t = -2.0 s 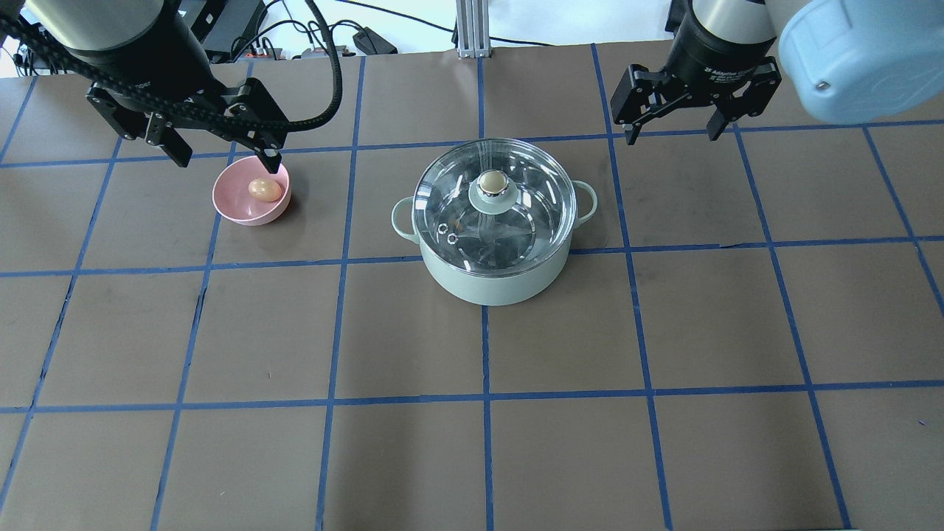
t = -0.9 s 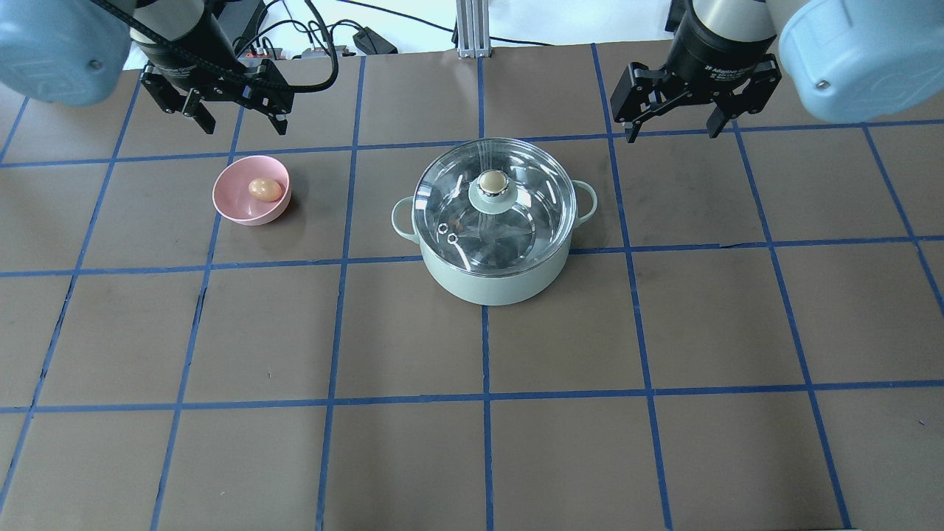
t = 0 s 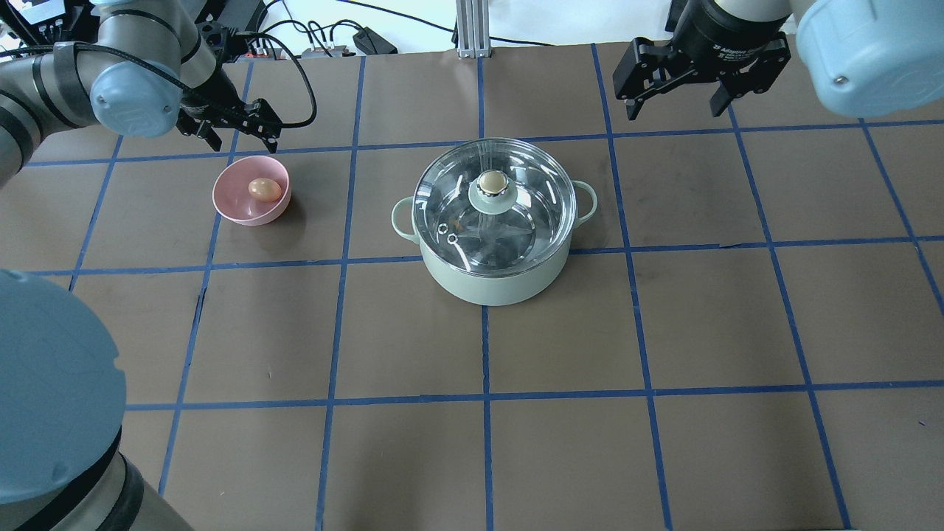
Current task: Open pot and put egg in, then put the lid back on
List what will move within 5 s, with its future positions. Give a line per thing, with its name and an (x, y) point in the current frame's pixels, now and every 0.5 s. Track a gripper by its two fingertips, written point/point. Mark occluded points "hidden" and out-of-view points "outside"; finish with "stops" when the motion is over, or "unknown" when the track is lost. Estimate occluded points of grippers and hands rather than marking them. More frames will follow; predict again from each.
brown egg: (265, 189) (265, 189) (265, 189) (265, 189) (265, 189) (265, 189) (265, 189) (265, 189) (261, 190) (251, 179) (265, 160)
glass pot lid with knob: (494, 207) (494, 207) (494, 207) (494, 207) (494, 207) (494, 207) (493, 207) (495, 202) (523, 177) (601, 151) (713, 130)
robot's left gripper: (221, 145)/(273, 146) (222, 165)/(271, 165) (226, 180)/(273, 180) (228, 184)/(275, 183) (230, 183)/(277, 182) (233, 186)/(279, 185) (236, 190)/(282, 189) (238, 192)/(282, 192) (247, 194)/(278, 194) (241, 187)/(272, 187) (234, 162)/(270, 160)
robot's right gripper: (633, 114)/(708, 113) (599, 111)/(674, 108) (530, 106)/(600, 107) (469, 143)/(532, 146) (467, 174)/(527, 177) (469, 184)/(526, 186) (472, 186)/(514, 189) (470, 187)/(501, 189) (479, 163)/(513, 165) (573, 125)/(610, 125) (699, 106)/(740, 101)

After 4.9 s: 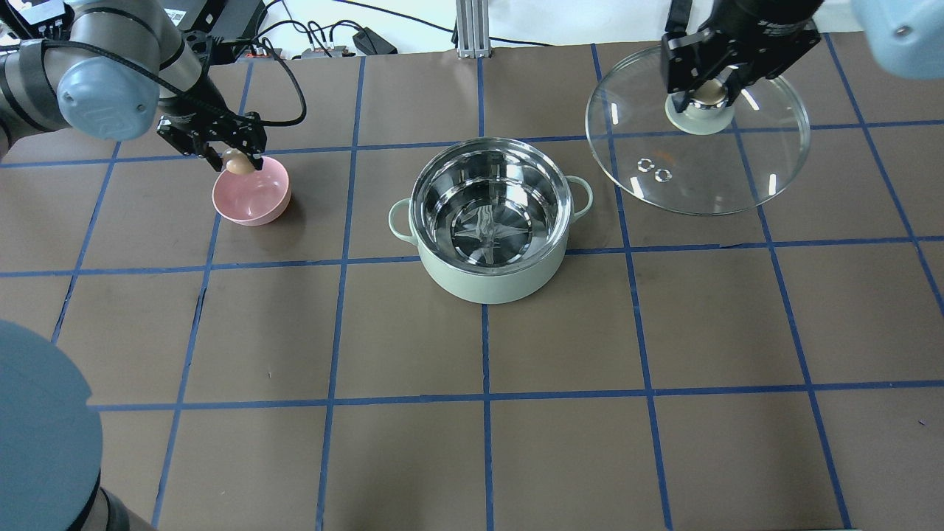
brown egg: (238, 162) (348, 153) (437, 173) (479, 196) (480, 209) (480, 218) stops
glass pot lid with knob: (698, 130) (758, 130) (773, 131) (772, 131) (772, 131) (773, 131) (774, 131) (761, 127) (645, 132) (546, 154) (495, 180)
robot's left gripper: (223, 169)/(258, 167) (317, 154)/(357, 150) (437, 180)/(475, 171) (464, 205)/(500, 199) (464, 218)/(500, 212) (455, 211)/(508, 201) (444, 194)/(506, 181) (330, 188)/(408, 179) (208, 179)/(289, 180) (187, 156)/(268, 156) (188, 156)/(269, 156)
robot's right gripper: (668, 107)/(708, 103) (748, 108)/(789, 101) (754, 110)/(795, 102) (754, 112)/(794, 104) (753, 111)/(793, 103) (757, 110)/(797, 102) (758, 109)/(798, 102) (746, 104)/(787, 99) (648, 103)/(688, 102) (531, 122)/(568, 126) (477, 151)/(510, 157)

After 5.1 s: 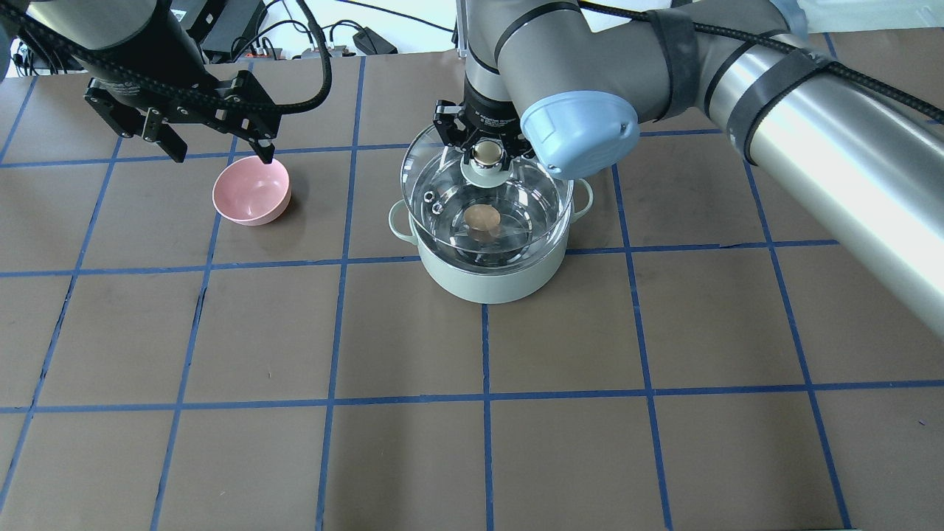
glass pot lid with knob: (485, 186) (485, 195) (486, 197) (487, 199) stops
robot's right gripper: (472, 156)/(506, 162) (469, 167)/(502, 172) (470, 171)/(502, 176) (471, 176)/(503, 180) (472, 178)/(504, 182) (472, 176)/(504, 179) (472, 179)/(504, 183) (467, 178)/(510, 183) (470, 156)/(529, 162) (591, 123)/(664, 119) (635, 140)/(717, 133)

